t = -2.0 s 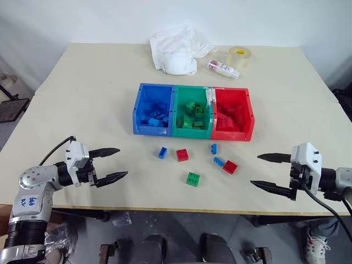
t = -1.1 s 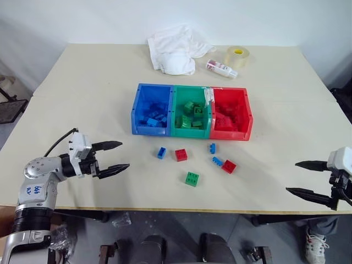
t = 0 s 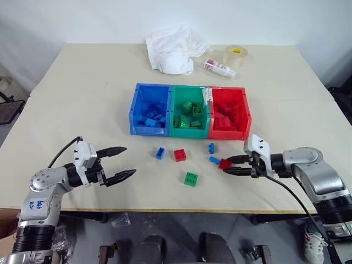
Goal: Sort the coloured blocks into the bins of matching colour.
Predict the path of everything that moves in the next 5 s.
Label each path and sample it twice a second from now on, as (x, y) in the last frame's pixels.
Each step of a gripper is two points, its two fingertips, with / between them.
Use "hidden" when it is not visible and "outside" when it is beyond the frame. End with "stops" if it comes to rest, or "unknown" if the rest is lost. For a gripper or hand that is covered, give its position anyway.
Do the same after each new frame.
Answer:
red block: (225, 164) (231, 105) (213, 105) (218, 106) (219, 106) (217, 106) (216, 106) hidden hidden (216, 106) (217, 106)
small blue block: (215, 160) (212, 160) (210, 159) (213, 160) (213, 160) (213, 159) (207, 143) (159, 115) (139, 115) (146, 113) (147, 113)
small blue block: (211, 148) (210, 148) (207, 147) (211, 148) (212, 148) (210, 148) (209, 148) (206, 147) (204, 147) (210, 148) (210, 148)
red block: (180, 155) (178, 155) (175, 156) (179, 155) (180, 155) (179, 155) (178, 155) (174, 156) (173, 156) (178, 156) (179, 155)
small blue block: (160, 153) (159, 153) (156, 154) (159, 153) (160, 153) (159, 153) (158, 153) (155, 155) (153, 155) (158, 154) (159, 154)
left gripper: (127, 148)/(136, 170) (128, 144)/(137, 164) (131, 144)/(140, 165) (131, 146)/(138, 167) (133, 144)/(140, 166) (131, 146)/(138, 168) (129, 145)/(138, 167) (132, 143)/(140, 164) stops
right gripper: (225, 160)/(223, 170) (235, 101)/(227, 112) (232, 92)/(218, 111) (272, 153)/(268, 178) (232, 151)/(227, 173) (213, 154)/(209, 167) (205, 139)/(202, 147) (159, 112)/(158, 119) (154, 91)/(143, 116) (220, 134)/(215, 160) (217, 136)/(210, 157)

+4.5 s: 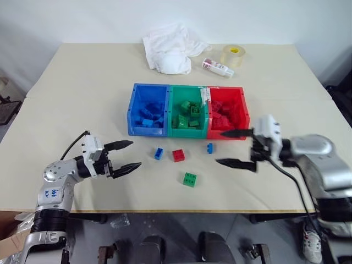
small blue block: (210, 148) (210, 148) (211, 148) (211, 147) (191, 134) (156, 114) (147, 118) (152, 117) stops
green block: (189, 179) (190, 179) (190, 179) (190, 179) (188, 179) (186, 180) (186, 180) (190, 179) (190, 179) (191, 179) (189, 164)
right gripper: (220, 134)/(215, 160) (217, 136)/(210, 157) (213, 139)/(206, 155) (210, 142)/(203, 151) (192, 130)/(186, 139) (159, 101)/(151, 117) (173, 109)/(165, 133) (234, 151)/(231, 177) (228, 157)/(228, 185) (187, 167)/(188, 192) (187, 157)/(186, 170)

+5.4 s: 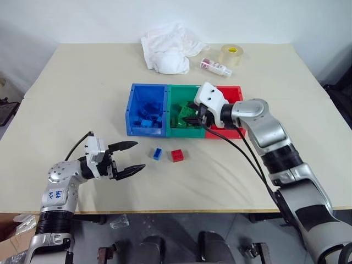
green block: (186, 112) (188, 114) (190, 114) (192, 114) (190, 114) (190, 114) (188, 114) (191, 114) (192, 114) (194, 114) (196, 114)
red block: (177, 156) (175, 156) (177, 156) (178, 156) (177, 156) (173, 152) (210, 116) (218, 106) (218, 106) (220, 106) (221, 106)
left gripper: (138, 143)/(146, 165) (139, 142)/(147, 164) (138, 141)/(146, 163) (137, 140)/(144, 163) (135, 144)/(142, 168) (137, 140)/(145, 164) (143, 137)/(150, 160) (143, 138)/(149, 161) (140, 143)/(146, 166) (146, 145)/(156, 166) (154, 144)/(166, 160)
right gripper: (186, 105)/(182, 119) (195, 103)/(187, 127) (190, 121)/(185, 145) (185, 138)/(184, 162) (174, 146)/(175, 168) (172, 146)/(172, 158) (218, 100)/(209, 113) (232, 108)/(223, 129) (254, 138)/(251, 164) (251, 142)/(249, 168) (243, 139)/(241, 166)

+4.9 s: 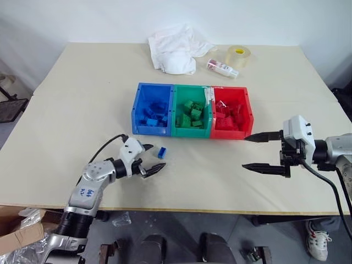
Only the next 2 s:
small blue block: (162, 153) (158, 141) (155, 125) (152, 111) (150, 111)
left gripper: (153, 146)/(166, 163) (154, 136)/(166, 145) (154, 113)/(166, 119) (148, 92)/(160, 105) (130, 112)/(143, 131)
right gripper: (244, 139)/(241, 166) (243, 139)/(240, 166) (241, 138)/(237, 164) stops

